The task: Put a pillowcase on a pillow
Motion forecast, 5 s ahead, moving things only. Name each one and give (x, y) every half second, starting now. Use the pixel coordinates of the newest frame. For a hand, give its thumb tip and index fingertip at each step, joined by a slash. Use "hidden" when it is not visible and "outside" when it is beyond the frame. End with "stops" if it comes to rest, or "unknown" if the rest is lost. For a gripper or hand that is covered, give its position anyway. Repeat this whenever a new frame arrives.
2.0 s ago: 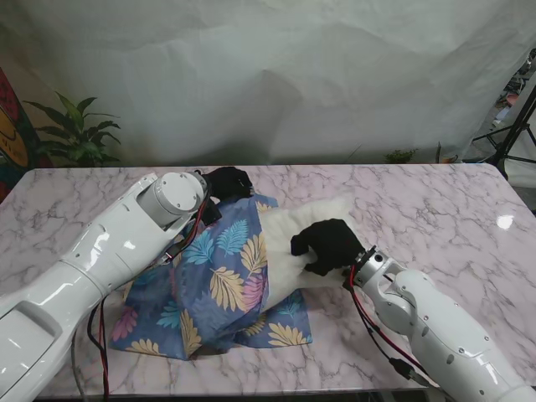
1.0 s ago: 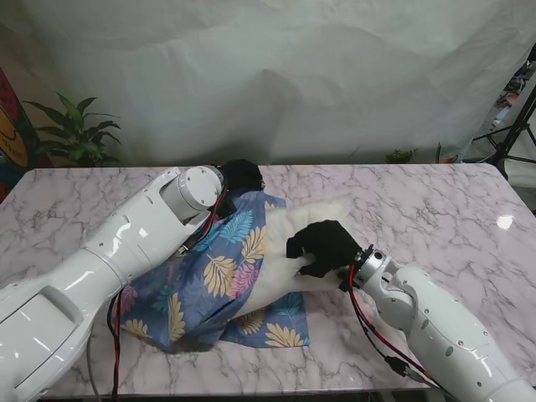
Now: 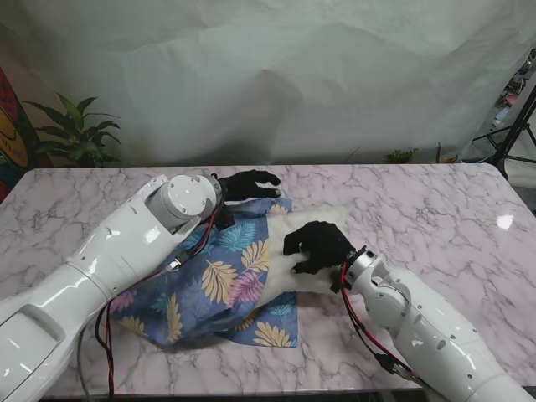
blue leaf-patterned pillowcase: (214, 275) (213, 279) (214, 282) (214, 282) (215, 282) (219, 278) (224, 274) (226, 270) (240, 259) (264, 241) (290, 226)
white pillow: (262, 260) (264, 261) (265, 262) (265, 262) (265, 262) (266, 260) (267, 257) (269, 257) (277, 250) (295, 241) (314, 235)
left black-gloved robot hand: (279, 193)/(279, 182) (274, 237)/(291, 216) (265, 270)/(297, 252) (250, 276)/(280, 257) (253, 273)/(266, 264) (266, 253)/(273, 247) (280, 232)/(283, 224) (262, 233)/(269, 198) (251, 229)/(256, 190) (249, 231)/(253, 194) (260, 249)/(265, 215)
right black-gloved robot hand: (293, 271)/(286, 254) (296, 267)/(290, 249) (300, 263)/(294, 246) (301, 264)/(295, 248) (301, 265)/(293, 249) (298, 261)/(292, 244) (295, 256)/(290, 239) (295, 257)/(291, 239) (298, 256)/(300, 236) (313, 253)/(320, 235) (322, 253)/(333, 237)

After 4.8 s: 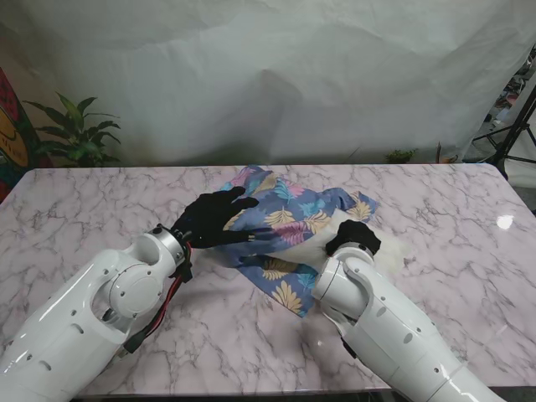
blue leaf-patterned pillowcase: (282, 229) (298, 222) (294, 222) (294, 222) (294, 221) (303, 215) (322, 209) (323, 210) stops
white pillow: (311, 235) (318, 234) (299, 250) (297, 254) (297, 253) (301, 244) (315, 237) stops
left black-gloved robot hand: (254, 237)/(258, 202) (266, 264)/(272, 230) (265, 263)/(268, 234) (265, 271)/(266, 241) (263, 265)/(264, 237) (262, 258)/(262, 230) (253, 258)/(255, 232) (248, 253)/(240, 225) (257, 244)/(251, 220) (254, 265)/(265, 237) (258, 250)/(265, 237)
right black-gloved robot hand: (327, 250)/(337, 235) (317, 255)/(329, 239) (280, 252)/(300, 235) (291, 272)/(291, 230) (303, 313)/(286, 260) (292, 302)/(284, 250) (289, 288)/(296, 240) (287, 289)/(293, 241) (284, 288)/(291, 244) (283, 288)/(289, 247) (282, 283)/(290, 248)

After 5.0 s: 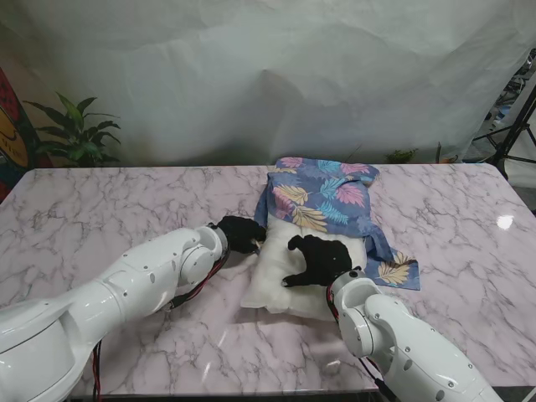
blue leaf-patterned pillowcase: (325, 213) (319, 214) (307, 209) (307, 211) (307, 212) (312, 215) (321, 217) (326, 221) (327, 226) (329, 243) (331, 245)
white pillow: (315, 241) (307, 245) (301, 239) (304, 233) (308, 229) (314, 226) (322, 222) (327, 221) (328, 224) (330, 230) (332, 231)
left black-gloved robot hand: (258, 250)/(265, 237) (257, 249)/(265, 235) (255, 252)/(262, 239) (257, 254)/(265, 241) (264, 265)/(272, 252) (270, 276)/(279, 264) (278, 282)/(286, 271) (283, 290)/(291, 279) (284, 302)/(294, 292) (272, 287)/(287, 274) (256, 258)/(250, 249)
right black-gloved robot hand: (282, 283)/(290, 248) (272, 304)/(275, 258) (282, 306)/(270, 250) (295, 272)/(287, 244) (308, 256)/(303, 229) (317, 245)/(316, 217) (321, 239)/(322, 211) (323, 240)/(323, 212) (325, 247)/(323, 219) (327, 255)/(324, 227) (329, 256)/(326, 227)

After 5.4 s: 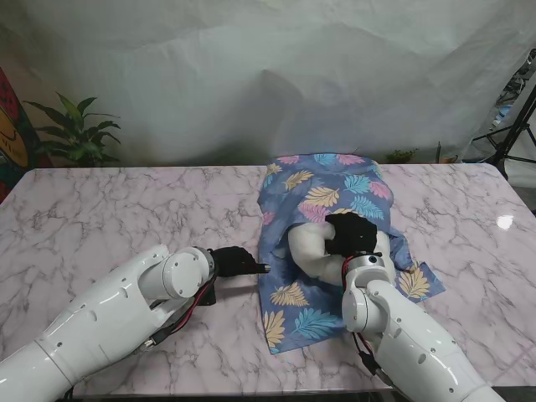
blue leaf-patterned pillowcase: (332, 243) (332, 243) (332, 243) (331, 242) (317, 243) (322, 242) (313, 246) (301, 251) (301, 253) stops
white pillow: (333, 228) (332, 227) (330, 226) (328, 226) (317, 225) (319, 225) (311, 229) (301, 234) stops
left black-gloved robot hand: (269, 268)/(255, 263) (269, 260)/(259, 262) (271, 262)/(265, 265) (272, 260)/(266, 266) (279, 287)/(276, 297) (291, 297)/(293, 292) (285, 279)/(293, 257) (274, 255)/(289, 213) (276, 280)/(296, 236) (279, 278)/(288, 229) (275, 268)/(290, 236)
right black-gloved robot hand: (327, 248)/(326, 219) (323, 247)/(323, 218) (319, 245)/(319, 217) (315, 245)/(315, 218) (310, 241)/(308, 214) (309, 238)/(311, 211) (306, 247)/(305, 220) (301, 258)/(296, 234) (301, 257)/(296, 233) (298, 258)/(294, 234) (295, 261)/(290, 235)

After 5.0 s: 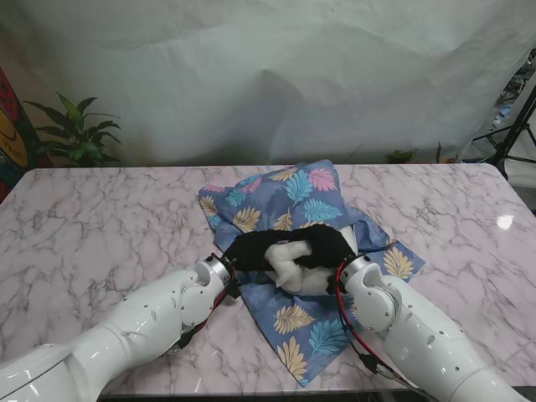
blue leaf-patterned pillowcase: (303, 255) (303, 256) (302, 257) (301, 258) (301, 259) (301, 259) (299, 259) (294, 254) stops
left black-gloved robot hand: (275, 268)/(290, 236) (272, 264)/(287, 239) (269, 261)/(282, 238) (267, 260)/(280, 238) (267, 260)/(280, 238) (270, 258)/(280, 236) (270, 256)/(281, 234) (270, 253)/(277, 230) (268, 254)/(275, 231) stops
right black-gloved robot hand: (295, 261)/(290, 235) (287, 259)/(284, 223) (307, 251)/(310, 220) (336, 258)/(343, 235) (332, 266)/(342, 246) (286, 291)/(292, 276) (290, 270)/(295, 262) (277, 269)/(285, 263) (269, 267)/(277, 264) stops

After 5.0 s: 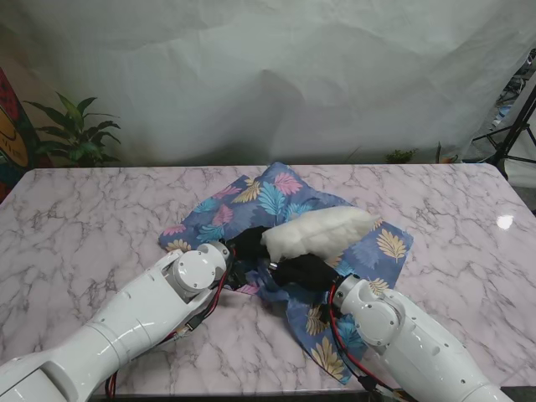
blue leaf-patterned pillowcase: (293, 254) (296, 255) (299, 255) (302, 256) (305, 256) (304, 259) (304, 257) (302, 258) (301, 260) (300, 258) (305, 254)
white pillow: (299, 227) (303, 230) (307, 236) (310, 239) (311, 239) (311, 241) (310, 240) (312, 242) (312, 245) stops
left black-gloved robot hand: (268, 256)/(274, 234) (272, 260)/(280, 236) (273, 262)/(283, 239) (275, 265)/(285, 240) (275, 268)/(285, 241) (273, 269)/(285, 242) (269, 272)/(280, 249) (272, 278)/(284, 253) (275, 283)/(286, 258) (278, 285)/(284, 259) (281, 279)/(296, 246)
right black-gloved robot hand: (271, 266)/(280, 262) (279, 278)/(286, 269) (290, 298)/(306, 285) (305, 294)/(317, 283) (302, 289)/(317, 281) (287, 287)/(301, 278) (286, 281)/(300, 270) (278, 272)/(292, 265) (275, 263)/(288, 259) (273, 250)/(285, 247) (290, 254)/(298, 250)

